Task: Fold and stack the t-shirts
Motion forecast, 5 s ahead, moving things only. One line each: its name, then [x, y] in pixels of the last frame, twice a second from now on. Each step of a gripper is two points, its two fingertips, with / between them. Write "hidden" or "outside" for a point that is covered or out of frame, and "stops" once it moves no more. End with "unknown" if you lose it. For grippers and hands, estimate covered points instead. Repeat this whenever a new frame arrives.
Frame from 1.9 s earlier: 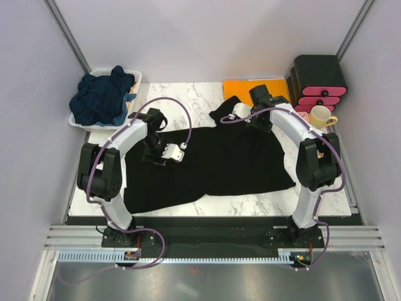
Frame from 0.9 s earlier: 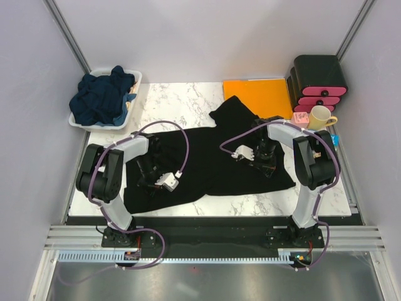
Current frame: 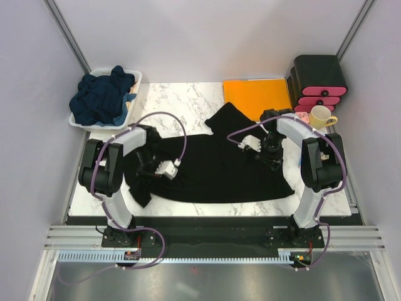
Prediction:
black t-shirt: [210, 163] [210, 162] [207, 165] [204, 167] [203, 166] [202, 167] [202, 167] [202, 167] [202, 167] [202, 167] [205, 162]
robot's left gripper: [149, 183]/[149, 183] [150, 158]/[150, 158] [142, 195]/[142, 195] [135, 213]/[135, 213] [143, 179]/[142, 180] [142, 181]/[142, 181] [141, 141]/[143, 154] [133, 120]/[137, 135] [135, 124]/[136, 139] stops
robot's right gripper: [273, 170]/[274, 165] [257, 142]/[258, 136] [254, 146]/[254, 143] [251, 139]/[252, 135] [249, 135]/[251, 130] [249, 133]/[251, 128] [245, 123]/[250, 116] [241, 110]/[248, 105] [229, 109]/[236, 105] [229, 106]/[229, 106] [240, 102]/[240, 102]

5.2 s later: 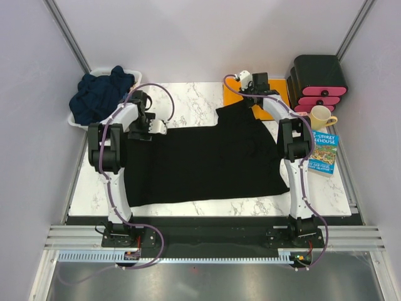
robot's left gripper: [137, 124]/[135, 139] [141, 112]/[138, 126] [142, 118]/[138, 132] [142, 114]/[139, 128] [140, 119]/[137, 131] [137, 129]/[137, 129] [140, 120]/[140, 120] [135, 119]/[135, 119] [131, 145]/[131, 145] [130, 157]/[130, 157] [129, 148]/[129, 148]
robot's right gripper: [246, 101]/[246, 101] [250, 101]/[250, 101] [252, 100]/[252, 100] [252, 99]/[252, 99] [252, 99]/[252, 99] [253, 99]/[253, 99] [259, 90]/[259, 90] [259, 96]/[259, 96] [256, 142]/[256, 142] [269, 158]/[269, 158] [271, 160]/[271, 160]

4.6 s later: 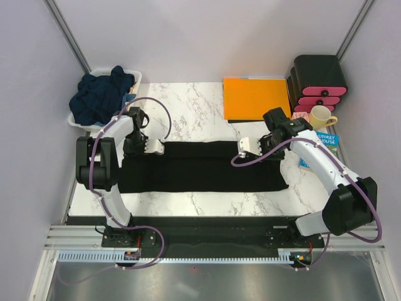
robot's left gripper: [130, 157]/[130, 157] [128, 149]/[128, 149] [127, 161]/[127, 161] [126, 164]/[126, 164] [128, 165]/[124, 172] [135, 131]/[133, 140] [142, 154]/[142, 154] [143, 156]/[143, 156] stops
robot's right gripper: [269, 158]/[269, 158] [271, 160]/[271, 160] [272, 167]/[272, 167] [270, 171]/[270, 171] [269, 180]/[266, 173] [260, 166]/[260, 166] [239, 157]/[239, 157] [236, 163]/[236, 163] [238, 169]/[238, 167] [237, 163]/[237, 159] [236, 164]/[236, 164]

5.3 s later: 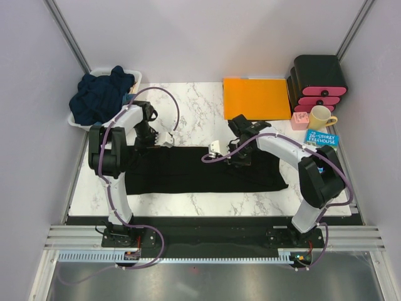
robot's right gripper: [237, 167]/[237, 167] [232, 179]/[232, 179] [236, 175]/[236, 174] [242, 163]/[242, 163] [248, 183]/[248, 183] [246, 177]/[246, 177] [245, 168]/[245, 168] [245, 169]/[245, 169] [246, 183]/[246, 183] [243, 192]/[243, 192] [242, 197]/[242, 197]

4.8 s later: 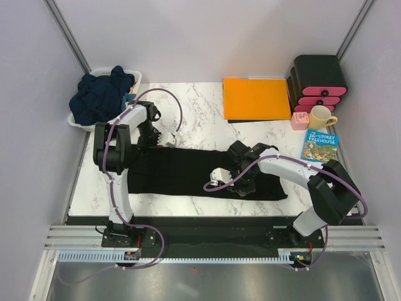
black t-shirt: [203, 173] [203, 173] [203, 173] [202, 167] [201, 157] [201, 153] [201, 148] [200, 147] [198, 149] stops
robot's left gripper: [146, 156]/[146, 156] [146, 156]/[146, 156] [147, 154]/[147, 154] [146, 149]/[146, 149] [145, 144]/[145, 144] [145, 144]/[145, 144] [145, 145]/[145, 145] [145, 147]/[145, 147] [144, 149]/[144, 149] [122, 149]/[122, 149] [132, 140]/[132, 140]
robot's right gripper: [241, 196]/[241, 196] [246, 205]/[246, 205] [234, 168]/[234, 168] [255, 169]/[255, 169] [251, 133]/[251, 133] [248, 117]/[248, 117] [239, 104]/[239, 104] [238, 115]/[240, 110] [238, 106]/[242, 99] [224, 162]/[222, 153] [212, 148]/[212, 148]

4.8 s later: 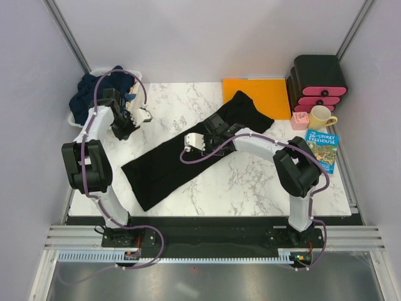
robot's left gripper: [128, 139]/[128, 139] [138, 153]/[138, 153] [139, 159]/[139, 159] [134, 163]/[134, 163] [130, 175]/[130, 175] [120, 176]/[120, 176] [126, 148]/[126, 148] [138, 155]/[138, 161] [133, 147]/[130, 155] [134, 151]/[132, 153] [130, 163]/[125, 167]
robot's right gripper: [212, 151]/[212, 151] [210, 130]/[210, 130] [210, 126]/[210, 126] stops

